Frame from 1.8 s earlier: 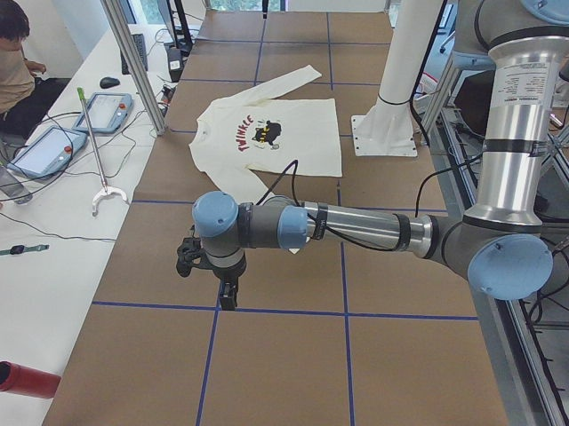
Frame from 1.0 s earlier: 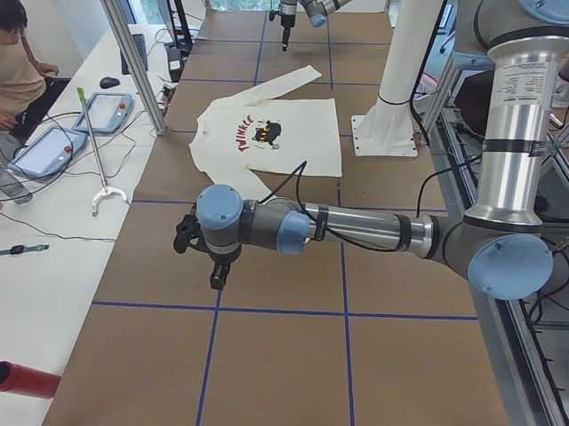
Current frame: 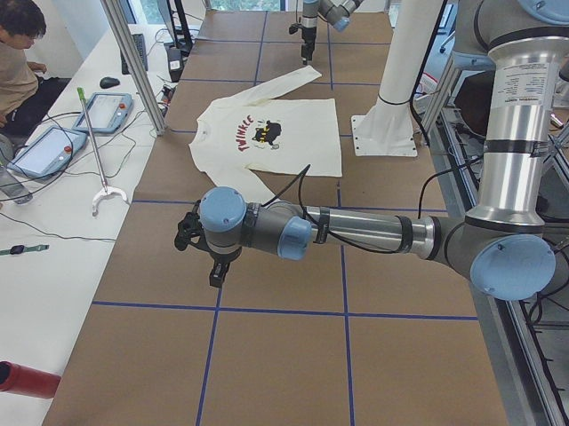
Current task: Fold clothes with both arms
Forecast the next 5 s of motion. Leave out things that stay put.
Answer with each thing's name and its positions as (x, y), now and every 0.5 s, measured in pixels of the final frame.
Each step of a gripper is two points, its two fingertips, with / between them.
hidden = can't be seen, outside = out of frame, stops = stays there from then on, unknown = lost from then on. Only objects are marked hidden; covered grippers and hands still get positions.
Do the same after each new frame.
robot's left gripper: (221, 279)/(232, 248) (223, 281)/(234, 250) (224, 283)/(235, 252) (225, 283)/(236, 252) (223, 279)/(234, 249) (221, 278)/(233, 247) (222, 276)/(234, 245) (225, 272)/(238, 242) (238, 260)/(245, 232) (253, 263)/(257, 239) (280, 258)/(281, 235)
robot's right gripper: (305, 67)/(310, 63) (307, 68)/(311, 65) (309, 69)/(311, 67) (308, 67)/(308, 67) (285, 66)/(285, 66) (251, 82)/(251, 81) (240, 126)/(240, 126) (252, 158)/(253, 155) (244, 151)/(250, 143) (235, 119)/(243, 112) (241, 107)/(248, 101)

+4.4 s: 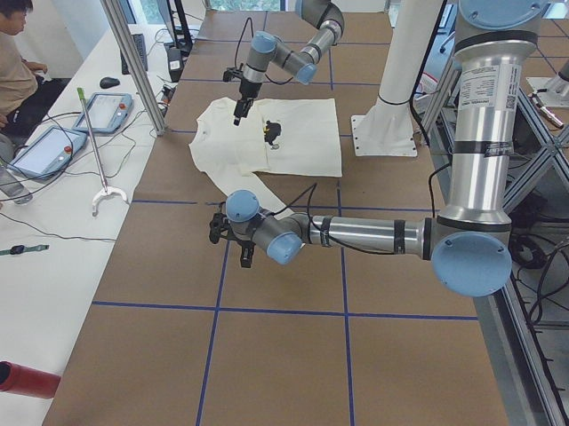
cream long-sleeved shirt: (260, 146) (260, 146) (260, 146) (260, 146) (260, 146) (260, 146) (260, 146) (261, 146) (262, 138) stops
robot's left gripper: (249, 261)/(253, 236) (273, 261)/(274, 237) (296, 255)/(296, 233) (295, 257)/(295, 238) (293, 255)/(294, 238) (296, 243)/(296, 237) (298, 229)/(298, 228) (271, 171)/(271, 171) (242, 93)/(242, 92) (252, 72)/(252, 71) (263, 90)/(263, 89)
robot's right gripper: (236, 125)/(244, 118) (240, 108)/(248, 102) (241, 106)/(249, 100) (243, 106)/(251, 99) (244, 105)/(252, 99) (244, 105)/(252, 98) (246, 103)/(253, 97) (246, 87)/(252, 80) (250, 63)/(254, 55) (250, 56)/(253, 49) (249, 55)/(252, 49)

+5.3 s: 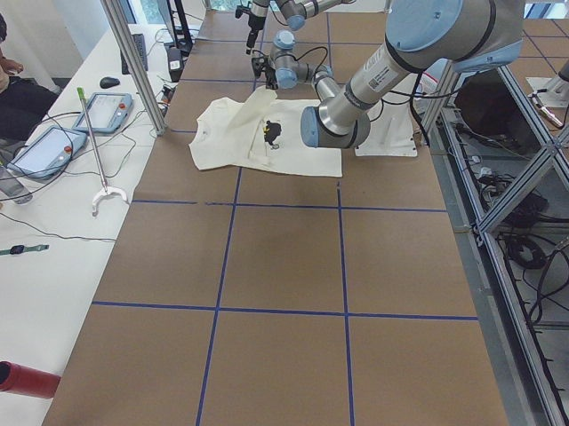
robot's left gripper: (267, 89)/(267, 88) (273, 96)/(272, 95) (276, 103)/(275, 93) (267, 110)/(268, 98) (252, 120)/(254, 108) (248, 124)/(249, 112) (248, 129)/(249, 117) stops
robot's right gripper: (248, 56)/(252, 49) (248, 57)/(252, 50) (246, 58)/(250, 51) (257, 71)/(263, 66) (282, 87)/(290, 83) (305, 101)/(314, 97) (321, 106)/(330, 100) (328, 107)/(335, 101) (329, 105)/(334, 101) (332, 102)/(332, 102) (333, 100)/(333, 100)

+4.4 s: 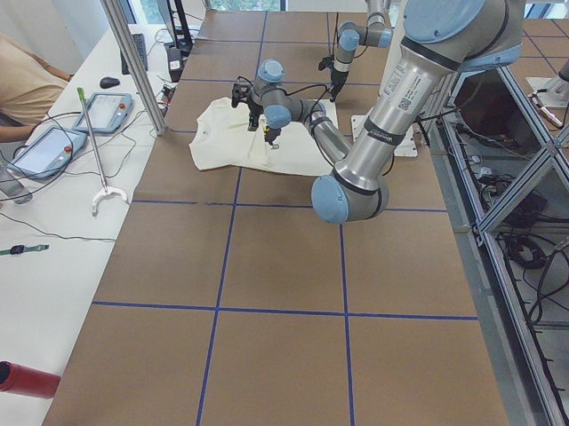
robot's left gripper: (249, 130)/(251, 117) (250, 130)/(251, 117) (268, 143)/(268, 128) (307, 167)/(303, 154) (327, 175)/(321, 163) (338, 177)/(331, 167) (340, 177)/(333, 168) (342, 179)/(336, 171) (342, 178)/(338, 173) (341, 173)/(340, 172) (347, 156)/(347, 155)
robot's right gripper: (331, 103)/(333, 102) (333, 101)/(333, 101) (333, 98)/(333, 97) (332, 96)/(332, 96) (332, 96)/(332, 96) (332, 96)/(333, 96) (333, 96)/(333, 96) (333, 96)/(333, 96) (333, 96)/(333, 96) (333, 96)/(333, 96) (343, 86)/(344, 86)

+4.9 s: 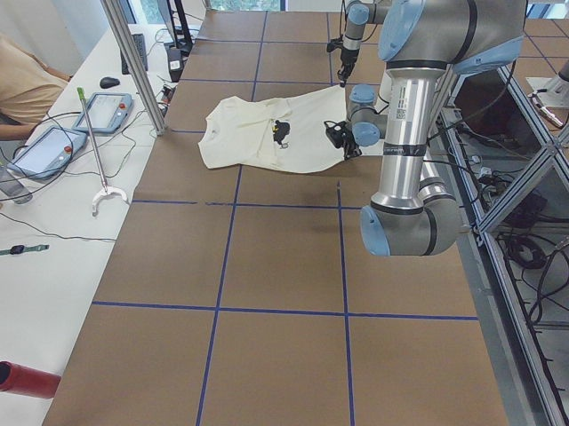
cream long-sleeved shirt: (276, 132) (269, 132) (261, 131) (256, 131) stops
robot's left gripper: (346, 159)/(345, 158) (345, 139)/(345, 138) (293, 132)/(292, 131) (247, 148)/(246, 147) (230, 159)/(230, 159) (227, 162)/(227, 161) (226, 164)/(225, 157) (224, 157)/(223, 149) (226, 154)/(225, 145) stops
robot's right gripper: (342, 88)/(342, 88) (335, 76)/(335, 76) (299, 75)/(299, 75) (260, 78)/(260, 78) (241, 88)/(241, 88) (237, 92)/(238, 91) (236, 93)/(237, 92) (247, 88)/(256, 82) (274, 98)/(285, 92) (279, 101)/(289, 96) (282, 101)/(285, 100)

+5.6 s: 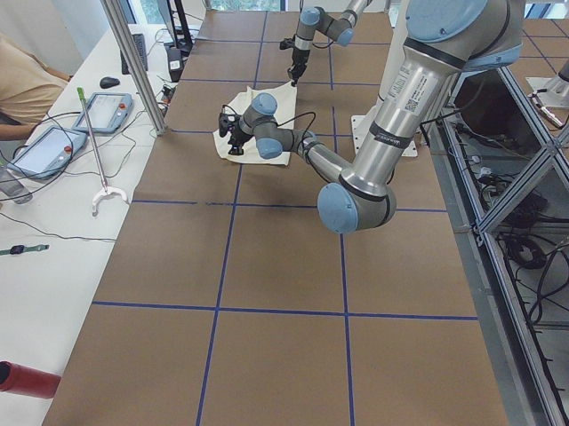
cream long-sleeved shirt: (258, 125) (273, 121) (289, 116) (305, 112) (305, 112) (305, 112) (305, 112) (295, 118) (280, 126) (272, 131) (270, 132)
robot's left gripper: (230, 154)/(229, 144) (236, 146)/(235, 136) (254, 137)/(253, 127) (282, 142)/(279, 132) (296, 148)/(291, 138) (303, 153)/(297, 143) (305, 153)/(300, 146) (290, 149)/(290, 149) (243, 148)/(243, 148) (217, 137)/(217, 136) (223, 134)/(223, 128)
robot's right gripper: (293, 88)/(294, 87) (334, 82)/(334, 82) (352, 85)/(354, 83) (302, 68)/(312, 65) (279, 65)/(290, 63) (276, 66)/(287, 64) (275, 66)/(286, 64) (274, 68)/(285, 65) (273, 69)/(284, 67) (275, 77)/(285, 75) (292, 104)/(298, 96)

